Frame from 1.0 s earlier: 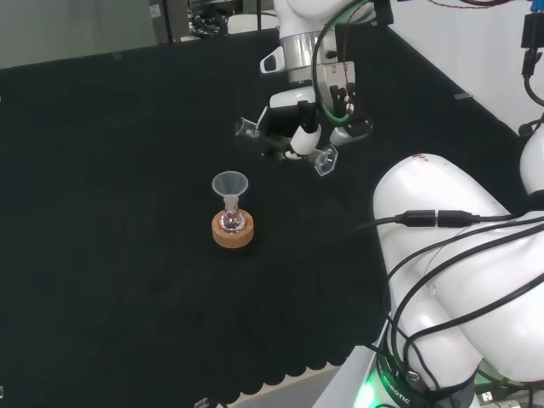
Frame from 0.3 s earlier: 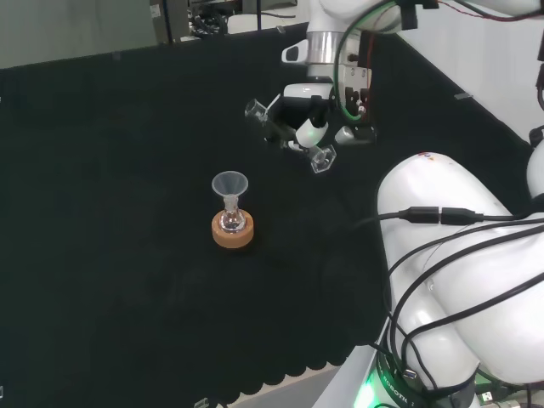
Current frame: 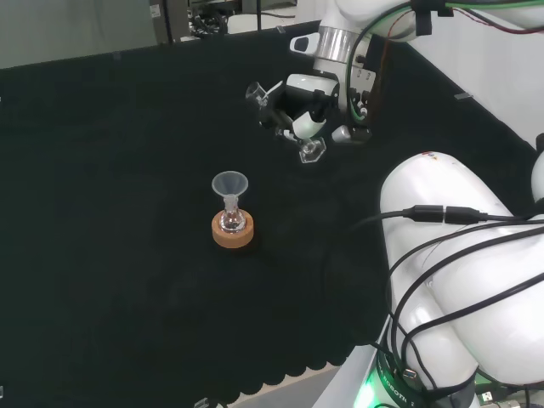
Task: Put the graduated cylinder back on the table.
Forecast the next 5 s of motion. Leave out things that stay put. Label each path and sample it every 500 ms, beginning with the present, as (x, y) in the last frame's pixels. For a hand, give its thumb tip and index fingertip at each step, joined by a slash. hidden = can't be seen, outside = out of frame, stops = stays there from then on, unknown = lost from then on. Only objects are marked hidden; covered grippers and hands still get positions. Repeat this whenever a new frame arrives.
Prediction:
glass graduated cylinder: (286, 124) (280, 116) (278, 114) (279, 108) (280, 112) (275, 117) (275, 118) (275, 120) (273, 122) (273, 124) (275, 126)
robot hand: (279, 133)/(264, 116) (273, 123)/(259, 104) (269, 118)/(258, 99) (270, 113)/(260, 94) (272, 116)/(264, 96) (268, 122)/(259, 102) (267, 122)/(259, 104) (266, 123)/(259, 105) (265, 125)/(258, 107) stops

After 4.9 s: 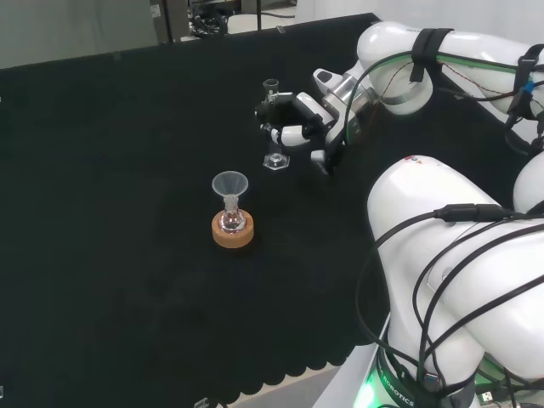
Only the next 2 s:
robot hand: (265, 128)/(258, 110) (269, 130)/(261, 112) (269, 129)/(263, 103) (269, 127)/(265, 95) (269, 127)/(266, 89)

